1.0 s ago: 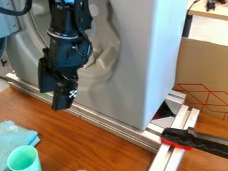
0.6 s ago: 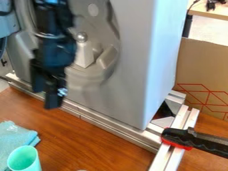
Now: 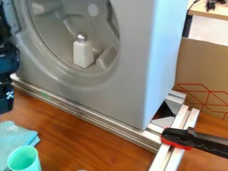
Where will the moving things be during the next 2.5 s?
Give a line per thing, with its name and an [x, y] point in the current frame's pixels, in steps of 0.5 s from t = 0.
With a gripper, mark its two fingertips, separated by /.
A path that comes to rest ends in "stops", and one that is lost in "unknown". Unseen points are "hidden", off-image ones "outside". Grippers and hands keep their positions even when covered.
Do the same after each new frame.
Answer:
black robot gripper: [0, 97]/[4, 113] [0, 114]/[3, 128] [0, 125]/[5, 138] [3, 128]/[11, 141] [6, 132]/[16, 144] [9, 134]/[21, 146]

